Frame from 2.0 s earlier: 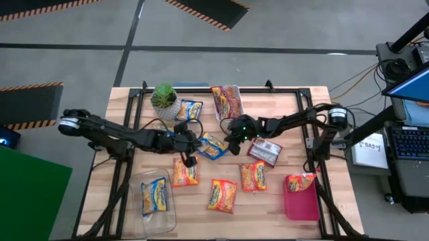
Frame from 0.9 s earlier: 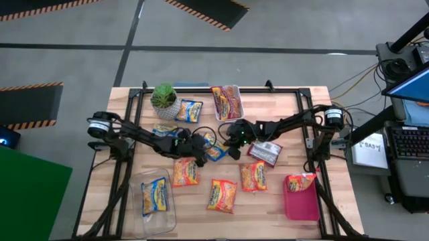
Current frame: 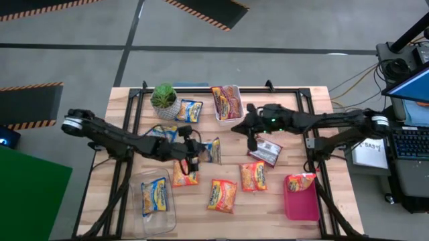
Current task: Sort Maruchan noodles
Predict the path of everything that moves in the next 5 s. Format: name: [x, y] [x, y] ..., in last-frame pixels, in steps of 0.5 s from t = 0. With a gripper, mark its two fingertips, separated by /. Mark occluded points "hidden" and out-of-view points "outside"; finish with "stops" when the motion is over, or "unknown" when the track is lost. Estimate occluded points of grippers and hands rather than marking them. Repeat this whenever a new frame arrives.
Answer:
blue ramen packet: [208, 151] [192, 165] [177, 179] [161, 194] [156, 204] [157, 209] [160, 210] stops
robot's left gripper: [207, 145]/[207, 145] [197, 150]/[197, 150] [172, 173]/[172, 173] [158, 196]/[158, 196] [158, 208]/[158, 208] [147, 196]/[147, 203] [159, 197]/[159, 199] [154, 197]/[154, 197] [182, 173]/[182, 173] [191, 166]/[191, 166] [191, 164]/[191, 164]

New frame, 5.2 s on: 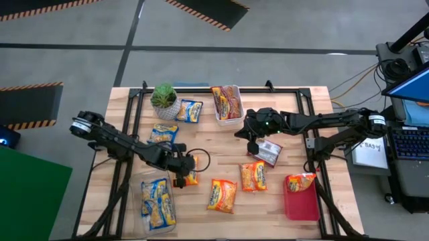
orange ramen packet: [186, 171] [186, 171] [188, 169] [196, 159] [202, 149] [202, 149] [202, 149] [202, 149] [203, 148] [206, 147] [219, 147]
robot's left gripper: [190, 167]/[190, 167] [195, 151]/[195, 151] [191, 170]/[191, 170] [203, 149]/[203, 149] [196, 150]/[196, 150] [193, 150]/[193, 150] [193, 151]/[193, 151] [195, 151]/[195, 151] [198, 151]/[198, 151] [198, 145]/[198, 145] [193, 133]/[193, 133]
robot's right gripper: [234, 136]/[234, 135] [236, 136]/[236, 136] [247, 141]/[247, 141] [243, 139]/[243, 139] [240, 139]/[240, 139] [228, 141]/[229, 139] [215, 143]/[221, 140] [204, 149]/[210, 145] [203, 149]/[206, 147] [208, 146]/[208, 146] [221, 142]/[221, 141]

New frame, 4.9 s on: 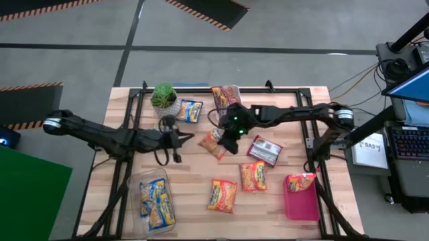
orange ramen packet: [214, 144] [238, 160] [280, 186] [305, 199] [305, 204] [302, 205] stops
robot's right gripper: [218, 143]/[218, 142] [239, 152]/[239, 152] [278, 181]/[279, 181] [310, 196]/[311, 195] [303, 203]/[303, 202] [299, 206]/[299, 205] [293, 203]/[294, 201] [293, 202]/[294, 200] [290, 201]/[292, 196] [295, 200]/[295, 200] [297, 198]/[297, 198]

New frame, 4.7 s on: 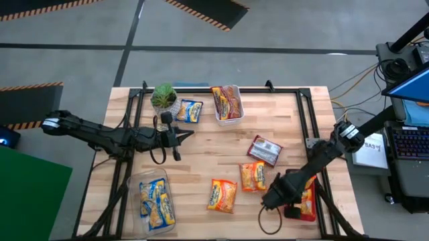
robot's left gripper: [194, 132]/[194, 132] [194, 131]/[194, 131] [194, 131]/[194, 131] [194, 131]/[194, 131] [194, 131]/[194, 131] [194, 131]/[194, 131] [201, 129]/[201, 129] [203, 124]/[204, 124] [202, 120]/[203, 126] [197, 117]/[198, 123] [194, 120]/[195, 123]
robot's right gripper: [297, 199]/[297, 199] [303, 194]/[303, 194] [290, 181]/[290, 181] [293, 182]/[293, 182] [284, 180]/[284, 180] [270, 171]/[270, 171] [244, 146]/[244, 146] [244, 128]/[244, 128] [248, 125]/[248, 125] stops

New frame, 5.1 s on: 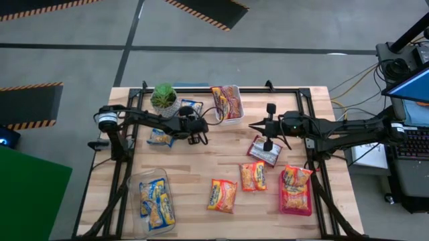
blue ramen packet: [189, 111] [197, 126] [204, 141] [204, 140] [204, 141] [204, 142] [204, 142] [204, 142] [205, 141] [206, 141] [209, 143]
robot's left gripper: [194, 121]/[195, 123] [200, 139]/[200, 139] [211, 153]/[211, 154] [213, 154]/[213, 158] [204, 144]/[205, 149] [201, 134]/[206, 139] [192, 136]/[200, 141] [194, 137]/[201, 140] [197, 139]/[204, 142] [199, 140]/[203, 142] [205, 141]/[205, 141]

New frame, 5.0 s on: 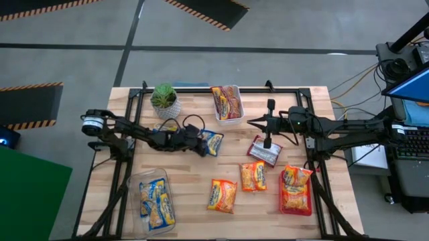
blue ramen packet: [209, 143] [218, 147] [204, 164] [188, 172] [172, 180] [156, 187] [153, 186] [153, 188] stops
robot's left gripper: [205, 141]/[205, 141] [217, 143]/[217, 143] [203, 161]/[203, 161] [164, 181]/[164, 181] [153, 187]/[153, 187] [155, 185]/[155, 185] [147, 178]/[148, 185] [149, 187]/[149, 188] [170, 181]/[170, 181] [196, 176]/[196, 176] [200, 167]/[200, 167]
robot's right gripper: [247, 122]/[247, 122] [247, 122]/[247, 122] [247, 122]/[247, 122] [247, 121]/[247, 121] [247, 120]/[247, 120] [247, 120]/[247, 120] [247, 120]/[247, 120] [247, 120]/[247, 120] [246, 119]/[247, 119] [243, 144]/[243, 144] [253, 151]/[253, 151]

